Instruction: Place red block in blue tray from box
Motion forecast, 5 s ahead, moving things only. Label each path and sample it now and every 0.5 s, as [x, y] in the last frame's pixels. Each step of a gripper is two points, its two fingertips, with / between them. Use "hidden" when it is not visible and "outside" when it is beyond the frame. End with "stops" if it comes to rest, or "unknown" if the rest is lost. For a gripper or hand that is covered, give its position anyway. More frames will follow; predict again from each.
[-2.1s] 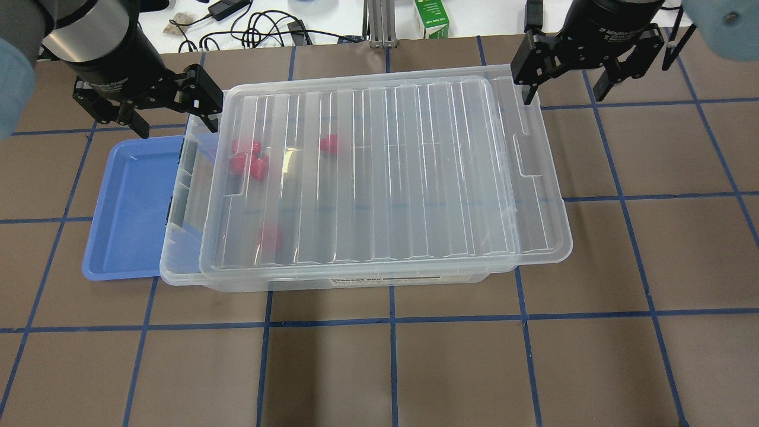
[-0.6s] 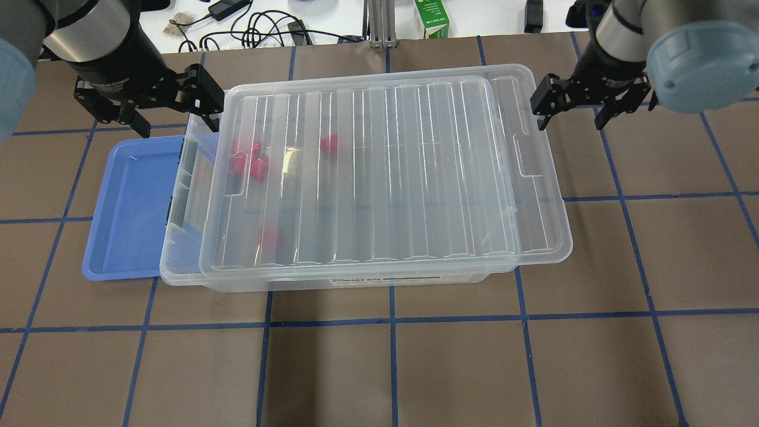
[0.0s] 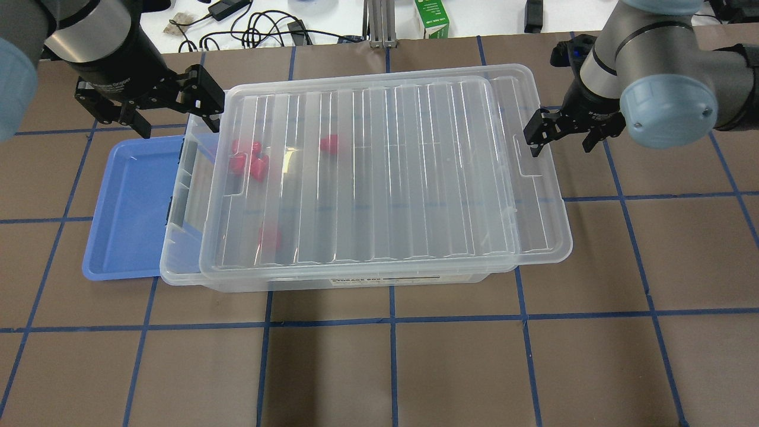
clear plastic lid: [381, 168] [416, 167] [448, 165] [464, 164] stops
robot's left gripper: [152, 133]/[215, 127] [152, 133]/[215, 127] [152, 133]/[215, 126] [152, 132]/[215, 126] [153, 132]/[215, 126] [161, 141]/[221, 136] [195, 161]/[247, 157] [211, 184]/[260, 179] [224, 206]/[270, 202] [234, 220]/[277, 214] [239, 235]/[281, 229]
robot's right gripper: [536, 150]/[584, 147] [571, 149]/[620, 143] [603, 145]/[652, 138] [620, 144]/[669, 137] [625, 138]/[676, 130] [657, 104]/[716, 96] [640, 105]/[707, 99] [536, 107]/[603, 105] [516, 100]/[582, 99] stops

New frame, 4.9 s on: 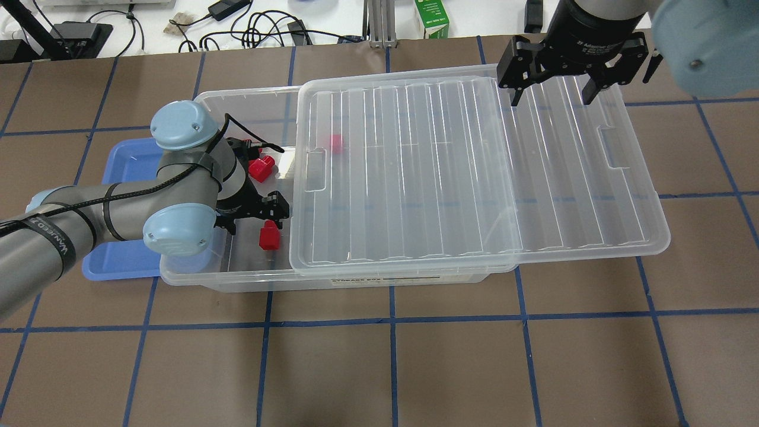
clear plastic lid: [466, 164] [466, 164] [466, 164] [466, 164] [466, 164] [466, 164] [466, 164] [451, 164] [434, 165] [388, 168] [362, 170]
red block: [269, 236] [268, 236] [263, 236] [252, 217] [220, 175] [139, 159] [116, 189] [128, 201] [144, 211] stops
robot's left gripper: [237, 231]/[280, 225] [244, 240]/[284, 235] [257, 238]/[276, 235] [249, 220]/[265, 218] [218, 175]/[237, 172] [137, 160]/[156, 158] [108, 189]/[124, 187] [130, 204]/[144, 202] [115, 193]/[147, 191] [87, 165]/[136, 162] [126, 147]/[185, 143]
robot's right gripper: [516, 99]/[582, 99] [516, 100]/[582, 99] [516, 100]/[582, 99] [516, 99]/[581, 98] [565, 88]/[630, 82] [680, 99]/[738, 87] [666, 142]/[716, 136] [649, 155]/[697, 151] [609, 151]/[657, 149] [557, 151]/[606, 150] [531, 150]/[580, 149]

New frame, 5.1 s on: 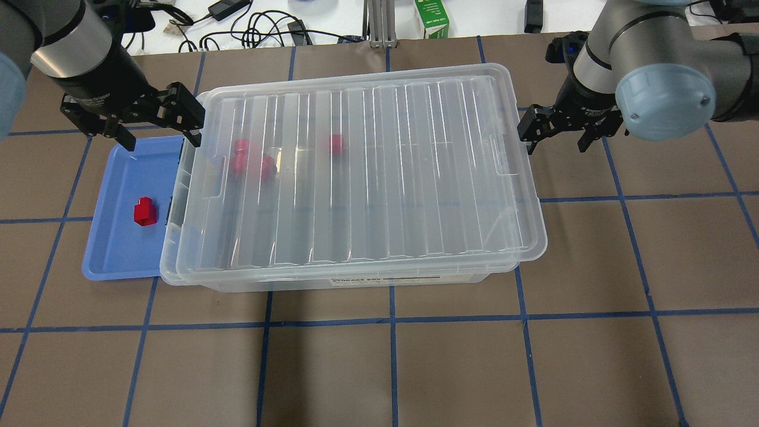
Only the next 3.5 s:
robot's left gripper: [136, 146]/[196, 142] [160, 141]/[221, 136] [165, 133]/[227, 128] [172, 127]/[233, 120] [170, 130]/[231, 124] stops
robot's right gripper: [530, 149]/[579, 147] [538, 120]/[590, 117] [520, 104]/[582, 99] [509, 110]/[573, 105] stops

